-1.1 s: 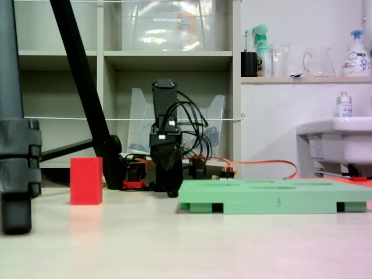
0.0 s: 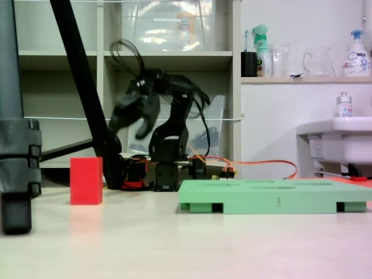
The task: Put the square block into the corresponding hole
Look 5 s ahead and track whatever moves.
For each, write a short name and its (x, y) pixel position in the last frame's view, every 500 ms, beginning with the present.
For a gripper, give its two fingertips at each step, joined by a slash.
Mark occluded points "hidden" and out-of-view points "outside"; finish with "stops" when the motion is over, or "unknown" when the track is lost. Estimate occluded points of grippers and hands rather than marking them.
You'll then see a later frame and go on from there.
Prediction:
red square block: (86, 181) (86, 181) (86, 181) (86, 181) (87, 180) (127, 156) (167, 132) (231, 142) (256, 158) (263, 159) (263, 160)
black robot gripper: (111, 133)/(139, 138) (79, 120)/(119, 133) (71, 144)/(116, 158) (64, 158)/(108, 171) (68, 175)/(106, 179) (109, 151)/(145, 154) (151, 127)/(185, 129) (213, 140)/(247, 136) (238, 157)/(271, 152) (245, 158)/(278, 152) (245, 159)/(278, 153)

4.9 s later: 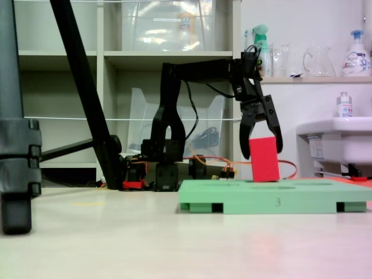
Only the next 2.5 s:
red square block: (264, 160) (257, 160) (257, 166) (260, 176) stops
black robot gripper: (246, 159)/(280, 152) (241, 159)/(273, 153) (240, 162)/(273, 159) (235, 175)/(277, 176) (211, 138)/(228, 137) (172, 160)/(176, 160)

